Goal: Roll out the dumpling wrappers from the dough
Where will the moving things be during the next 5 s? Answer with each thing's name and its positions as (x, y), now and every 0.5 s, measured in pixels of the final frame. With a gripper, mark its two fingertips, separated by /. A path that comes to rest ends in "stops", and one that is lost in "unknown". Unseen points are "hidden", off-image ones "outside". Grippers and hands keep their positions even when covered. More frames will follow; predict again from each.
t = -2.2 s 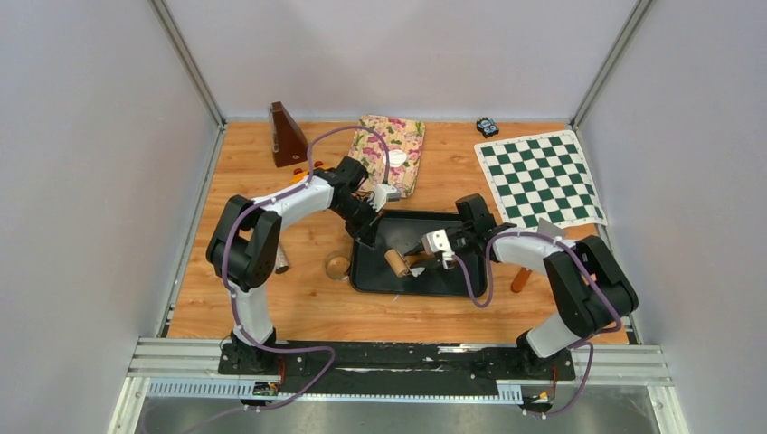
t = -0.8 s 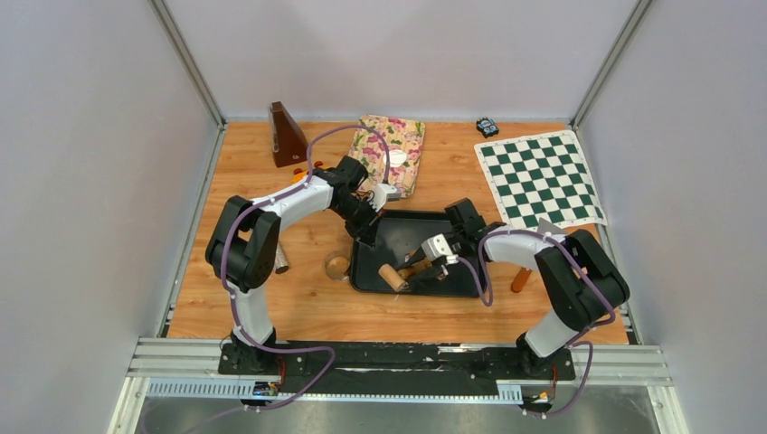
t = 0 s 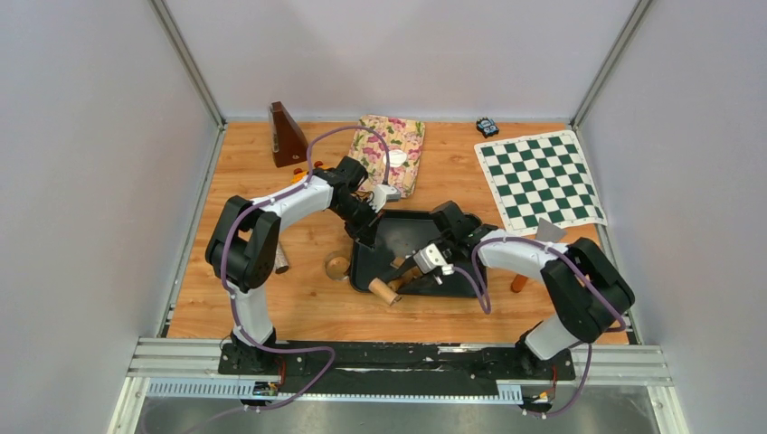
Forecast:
wooden dough roller: (397, 284) (407, 247) (417, 210) (464, 165) (466, 153) (442, 163) (433, 176) (430, 184) (431, 180) stops
robot's left gripper: (375, 249)/(375, 249) (375, 249)/(375, 249) (374, 234)/(376, 237) (354, 167)/(368, 198) (356, 128)/(378, 159) (376, 151)/(394, 183) (392, 167)/(405, 201) (418, 180)/(432, 212) (426, 178)/(441, 209) (428, 184)/(437, 201) (430, 191)/(431, 193)
robot's right gripper: (392, 291)/(387, 283) (404, 274)/(401, 266) (408, 224)/(408, 216) (454, 160)/(458, 155) (448, 133)/(451, 134) (427, 142)/(430, 145) (413, 158)/(416, 163) (421, 164)/(424, 169) (421, 165)/(425, 170) (419, 164)/(423, 169) (426, 158)/(429, 163)

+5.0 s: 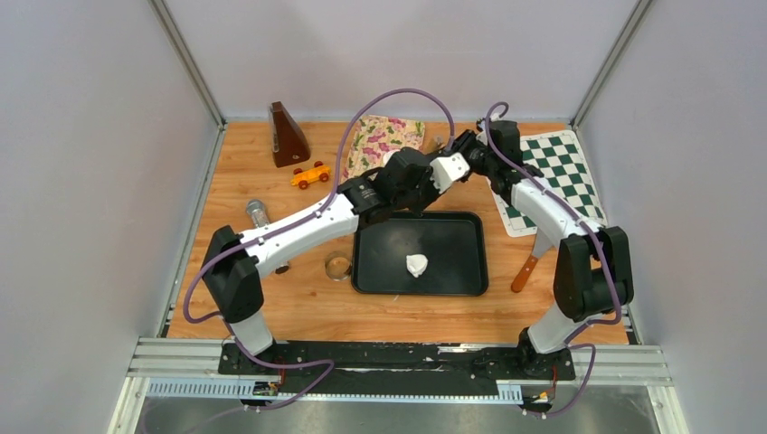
wooden dough roller: (433, 175) hidden (400, 228) (387, 191) (409, 194) (419, 197) (416, 190) (415, 182) (416, 177) stops
robot's left gripper: (430, 191)/(432, 192) (403, 181)/(407, 188) (388, 181)/(391, 190) (386, 178)/(391, 185) (401, 198)/(404, 205) (404, 199)/(406, 206) (399, 197)/(401, 205) (391, 173)/(396, 180) (390, 165)/(395, 172) (387, 166)/(392, 172) (345, 155)/(367, 176)
robot's right gripper: (425, 157)/(428, 163) (424, 159)/(432, 170) (448, 211)/(455, 186) (446, 214)/(449, 179) (445, 191)/(446, 163) (435, 210)/(431, 185) (425, 204)/(421, 187) (428, 203)/(423, 189) (423, 190)/(421, 177) (420, 180)/(420, 173) (420, 153)/(424, 147)

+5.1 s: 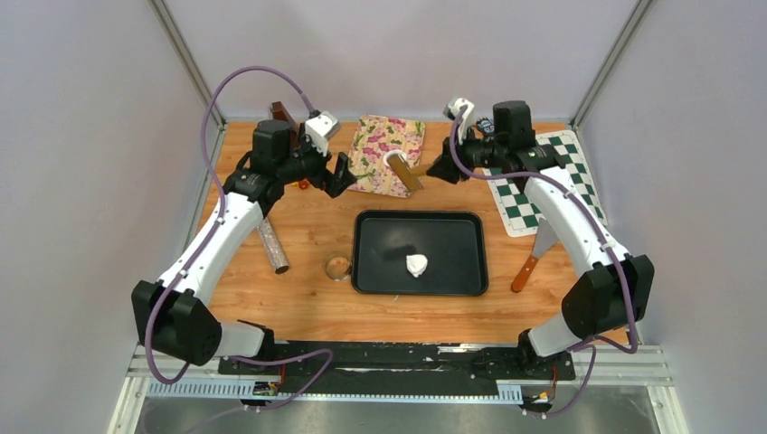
robot's left gripper: (335, 159)/(357, 178) (331, 177)/(354, 192) (346, 192)/(367, 209) (349, 197)/(369, 214) (348, 197)/(369, 214) (348, 197)/(369, 214) (348, 197)/(369, 214) (348, 197)/(369, 214) (350, 199)/(370, 215) (351, 207)/(369, 221) (355, 215)/(363, 221)
robot's right gripper: (427, 171)/(431, 165) (421, 260)/(421, 249) (428, 267)/(427, 256) (423, 262)/(423, 252) (418, 251)/(417, 240) (433, 285)/(431, 274) (429, 278)/(427, 267) (427, 278)/(425, 267) (424, 268)/(423, 257) (424, 261)/(423, 250) (421, 258)/(420, 247)

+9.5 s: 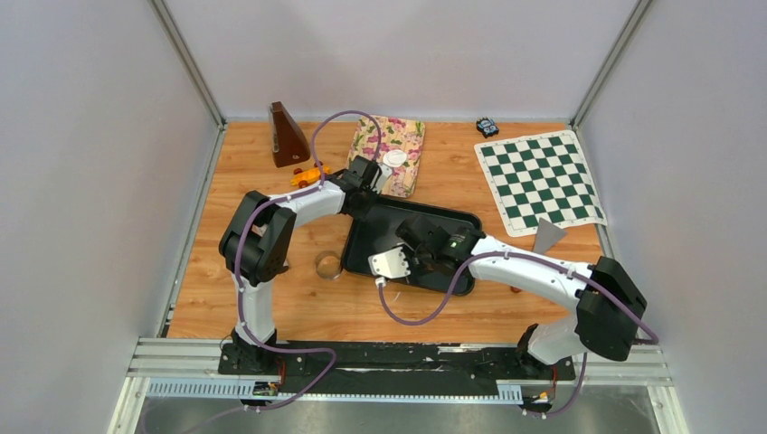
robot's right gripper: (422, 258)/(419, 248) (419, 256)/(416, 246) (416, 253)/(414, 243) (415, 252)/(414, 241) (417, 241)/(417, 230) (419, 245)/(418, 235) (421, 248)/(421, 238) (420, 252)/(420, 242) (417, 249)/(418, 239) (414, 248)/(415, 238) (415, 257)/(415, 247)

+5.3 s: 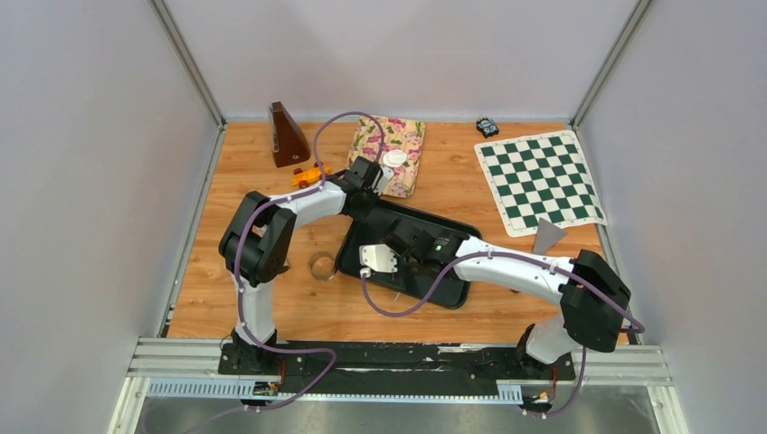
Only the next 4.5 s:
robot's right gripper: (415, 264)/(414, 254) (420, 273)/(418, 262) (422, 262)/(421, 251) (411, 254)/(409, 244) (402, 247)/(400, 238) (399, 241)/(397, 231) (410, 245)/(409, 234) (413, 255)/(411, 244) (424, 257)/(421, 247) (414, 254)/(410, 245)

